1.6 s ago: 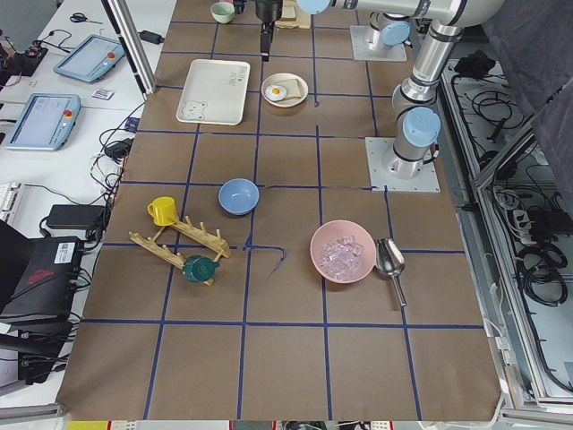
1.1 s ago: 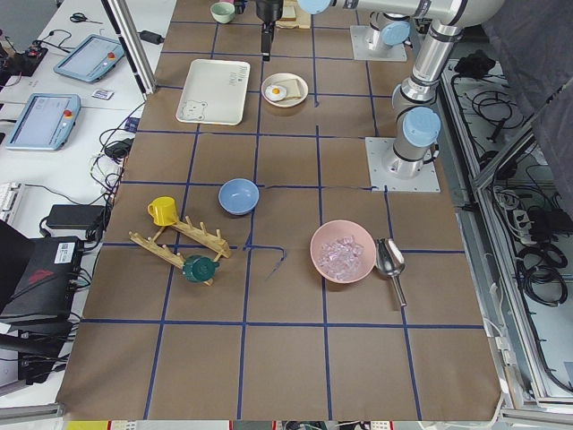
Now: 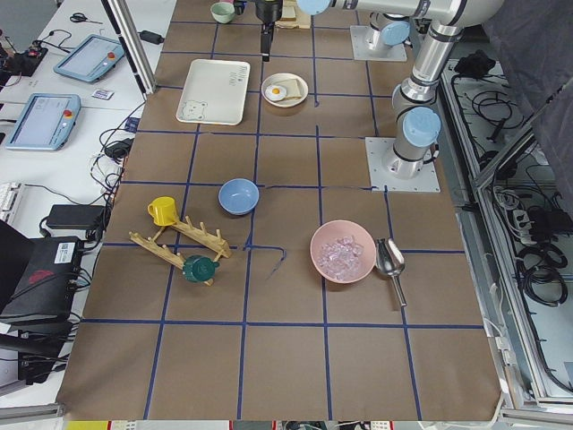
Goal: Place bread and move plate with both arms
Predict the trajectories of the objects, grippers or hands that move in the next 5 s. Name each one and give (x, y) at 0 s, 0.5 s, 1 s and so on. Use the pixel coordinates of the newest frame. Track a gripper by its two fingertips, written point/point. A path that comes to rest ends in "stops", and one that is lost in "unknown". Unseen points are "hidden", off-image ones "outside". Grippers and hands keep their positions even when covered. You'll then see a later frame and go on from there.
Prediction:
robot's right gripper: outside outside outside outside outside outside outside (279, 9)/outside (280, 17)/(281, 4) (284, 19)/(284, 7) (285, 18)/(285, 10)

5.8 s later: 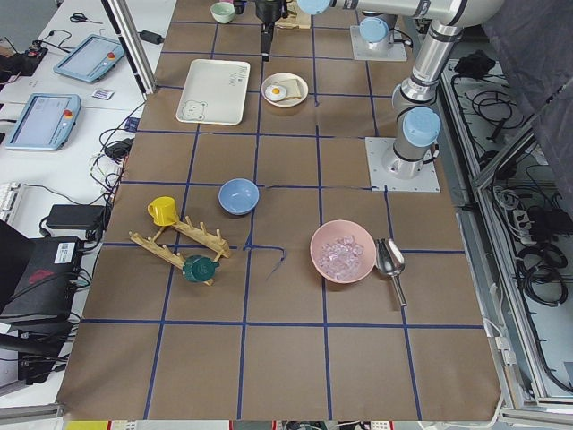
bread slice with brown crust: (286, 13) (285, 8) (281, 19) (276, 32) (276, 44) (280, 55) (284, 67) (283, 69) (282, 72) (282, 77) (281, 83)
robot's right gripper: (286, 15)/(286, 13) (285, 9)/(285, 7) outside (270, 12)/(270, 10) (285, 49)/(285, 48) (290, 61)/(290, 59) (289, 64)/(289, 63) (290, 67)/(291, 65) (289, 71)/(291, 65) (287, 73)/(290, 64) (282, 68)/(288, 58)

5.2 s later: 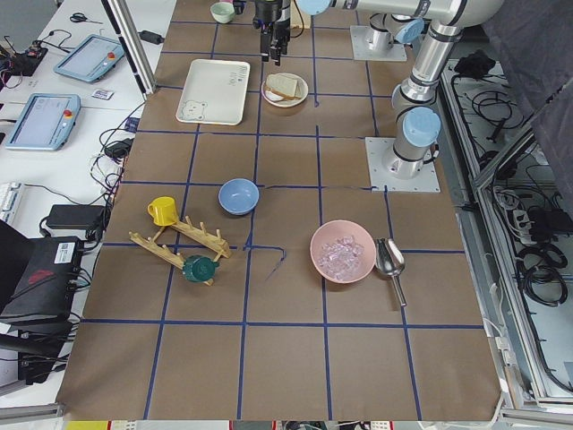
bread slice with brown crust: (281, 85) (281, 85) (281, 85) (281, 85) (281, 85) (281, 85) (281, 85) (275, 84) (260, 80) (242, 77) (217, 75)
round cream plate: (285, 90) (285, 90) (285, 90) (285, 90) (285, 90) (285, 90) (285, 90) (278, 88) (264, 83) (247, 80) (223, 79)
fried egg: (276, 92) (276, 92) (276, 92) (276, 92) (276, 92) (276, 92) (276, 92) (270, 91) (255, 86) (238, 83) (215, 82)
robot's left gripper: (266, 62)/(268, 44) (266, 62)/(268, 44) (266, 64)/(269, 46) (272, 79)/(272, 62) (283, 100)/(279, 83) (291, 110)/(285, 95) (292, 113)/(288, 103) (290, 108)/(289, 106) (280, 102)/(279, 101) (255, 93)/(254, 92) (228, 93)/(228, 92)
robot's right gripper: (276, 61)/(282, 51) (258, 31)/(263, 21) outside outside stops

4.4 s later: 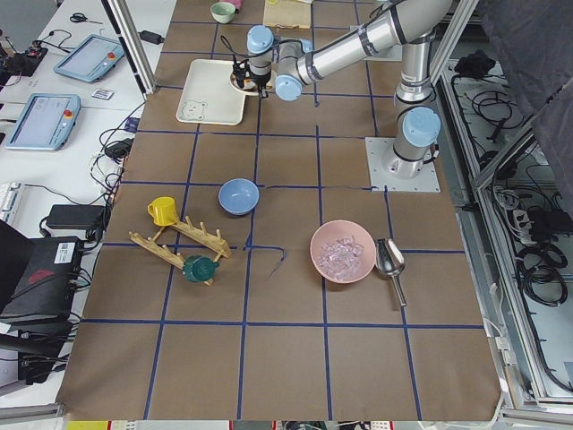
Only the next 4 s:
bread slice with brown crust: (248, 77) (223, 76) (214, 77) (213, 81) stops
round cream plate: (252, 80) (228, 79) (219, 81) (218, 85) stops
fried egg: (244, 83) (220, 82) (211, 84) (210, 89) (209, 94) stops
robot's left gripper: (261, 96)/(261, 95) (233, 91)/(233, 90) (220, 99)/(220, 98) (223, 105)/(222, 103) (233, 94)/(228, 76) (264, 66)/(257, 46) (287, 63)/(282, 44) (277, 65)/(278, 48) (270, 63)/(271, 47)

